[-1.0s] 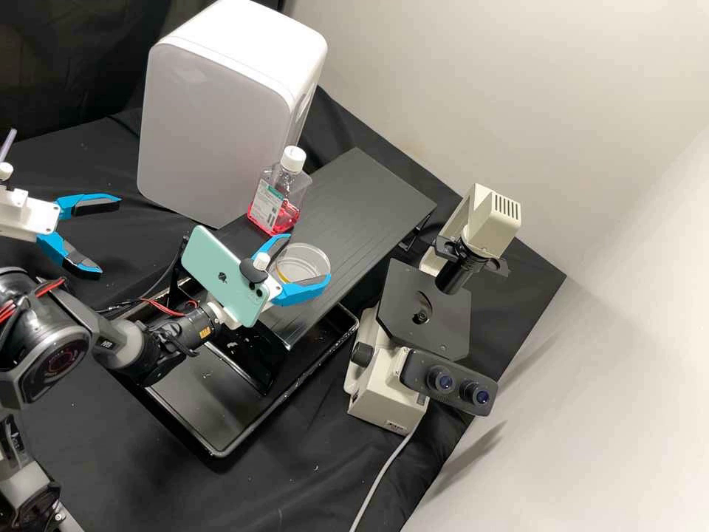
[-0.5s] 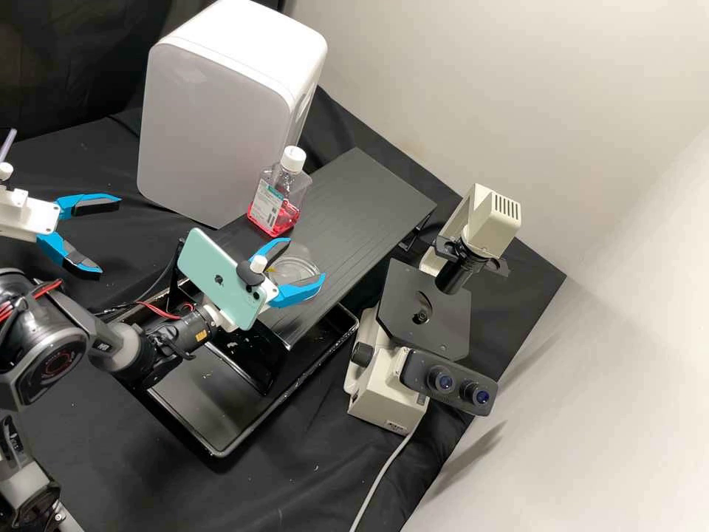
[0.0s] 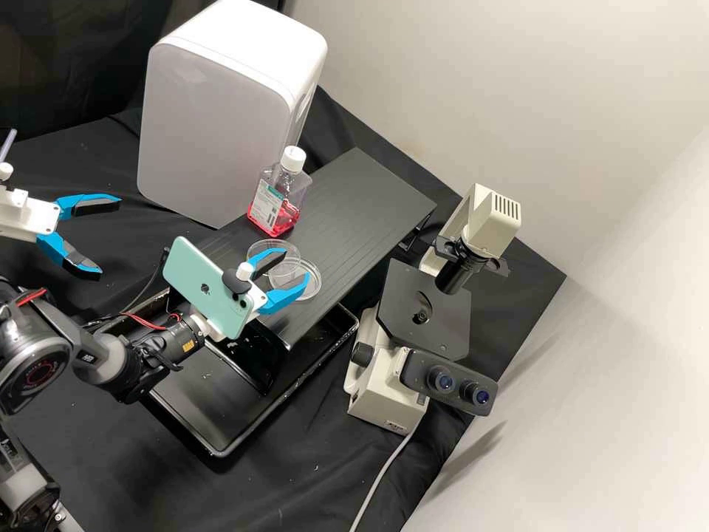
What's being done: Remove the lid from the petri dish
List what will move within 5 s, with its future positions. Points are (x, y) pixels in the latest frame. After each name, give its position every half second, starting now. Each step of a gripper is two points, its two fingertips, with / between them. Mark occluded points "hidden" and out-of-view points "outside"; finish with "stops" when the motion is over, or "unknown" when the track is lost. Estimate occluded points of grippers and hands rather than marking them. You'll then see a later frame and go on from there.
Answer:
robot's right gripper: (313, 289)/(267, 246) (317, 298)/(254, 240) (305, 284)/(240, 232) (307, 290)/(244, 238) (311, 276)/(246, 228) (304, 280)/(240, 234) (300, 272)/(254, 238) (302, 273)/(256, 239) (293, 265)/(245, 231) (289, 260)/(240, 226) (292, 268)/(224, 219)

